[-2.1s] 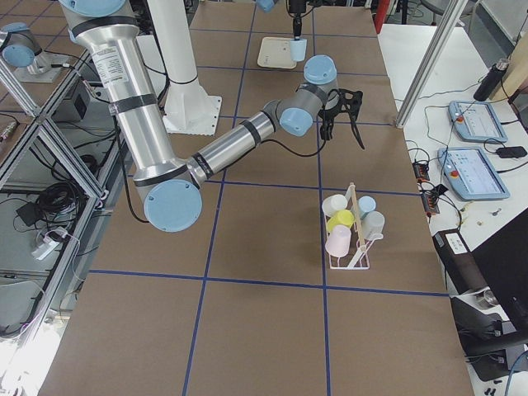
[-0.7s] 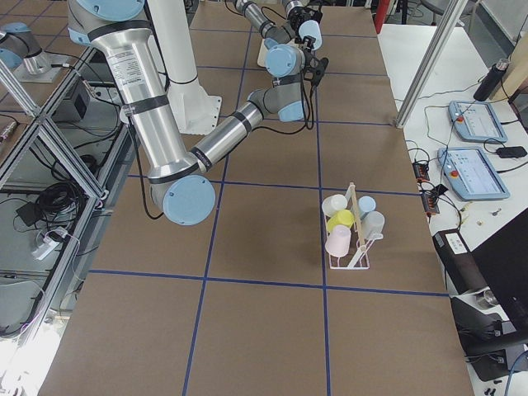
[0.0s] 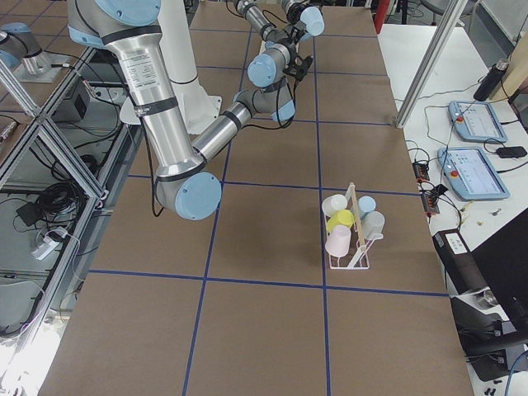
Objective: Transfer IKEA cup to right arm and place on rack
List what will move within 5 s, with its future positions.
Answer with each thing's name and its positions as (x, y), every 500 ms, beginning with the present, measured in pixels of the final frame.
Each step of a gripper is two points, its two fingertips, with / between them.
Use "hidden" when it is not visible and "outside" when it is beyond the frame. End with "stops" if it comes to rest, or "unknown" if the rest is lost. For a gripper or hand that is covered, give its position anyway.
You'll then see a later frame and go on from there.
light blue cup: (312, 21) (307, 23) (302, 25) (298, 25) (295, 24) (294, 24) (294, 24) (295, 24) (309, 43) (343, 101) (377, 160)
robot's left gripper: (307, 30)/(308, 29) (304, 31)/(304, 31) (298, 34)/(298, 34) (292, 34)/(292, 34) (290, 33)/(290, 33) (290, 34)/(290, 33) (290, 33)/(290, 33) (287, 37)/(292, 26) (291, 38)/(297, 25) (297, 43)/(303, 31) (299, 48)/(304, 37)
robot's right gripper: (303, 27)/(292, 50) (304, 23)/(292, 46) (306, 22)/(295, 44) (307, 20)/(296, 43) (306, 20)/(295, 42) (306, 19)/(295, 42) (304, 21)/(296, 38) (304, 21)/(296, 37) (316, 32)/(308, 48) (361, 82)/(355, 100) (398, 147)/(397, 166)

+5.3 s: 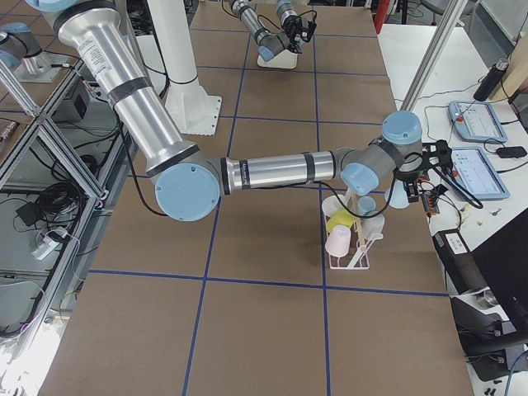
light blue cup: (397, 195) (391, 210) (385, 225) (379, 238) (376, 241) stops
robot's left gripper: (300, 52)/(305, 40) (300, 55)/(305, 44) (300, 55)/(305, 45) (300, 56)/(305, 45) (301, 56)/(306, 46) (302, 56)/(307, 45) (314, 61)/(316, 52) (329, 42)/(327, 38) (336, 4)/(332, 12) outside/(321, 2) outside/(314, 1)
robot's right gripper: (408, 179)/(411, 197) (400, 210)/(406, 228) (393, 221)/(398, 239) (389, 225)/(394, 243) (383, 226)/(388, 244) (384, 213)/(392, 237) (380, 191)/(386, 217) (340, 196)/(343, 223) (325, 207)/(330, 234) (323, 209)/(327, 236) (325, 204)/(330, 231)

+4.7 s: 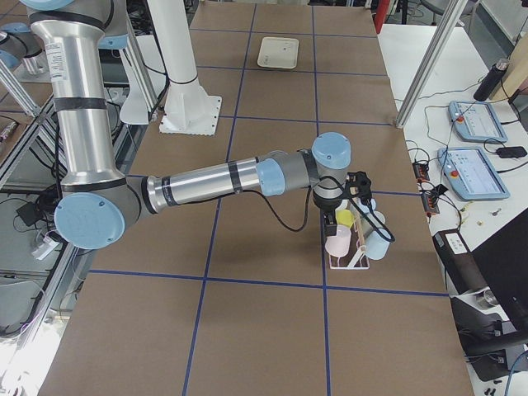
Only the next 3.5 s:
robot's left gripper: outside/(316, 2) outside/(314, 0) outside/(312, 1) outside outside outside stops
robot's right gripper: (323, 206)/(328, 232) (326, 205)/(331, 231) (320, 206)/(325, 232) (313, 211)/(318, 237) (314, 214)/(320, 241) (311, 209)/(317, 235) (305, 209)/(312, 235) (305, 209)/(313, 234)

